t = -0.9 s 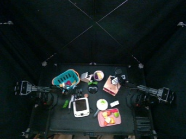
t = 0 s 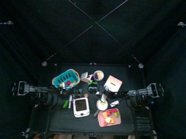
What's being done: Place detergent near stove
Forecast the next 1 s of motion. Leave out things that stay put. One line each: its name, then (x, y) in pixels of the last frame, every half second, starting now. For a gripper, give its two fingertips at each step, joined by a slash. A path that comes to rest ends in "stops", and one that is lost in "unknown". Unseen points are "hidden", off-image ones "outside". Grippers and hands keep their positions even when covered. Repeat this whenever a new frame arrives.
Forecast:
small white detergent pack: (104, 98) (96, 103) (94, 102)
right gripper: (104, 98)/(102, 96) (96, 102)/(94, 100) (95, 102)/(93, 100)

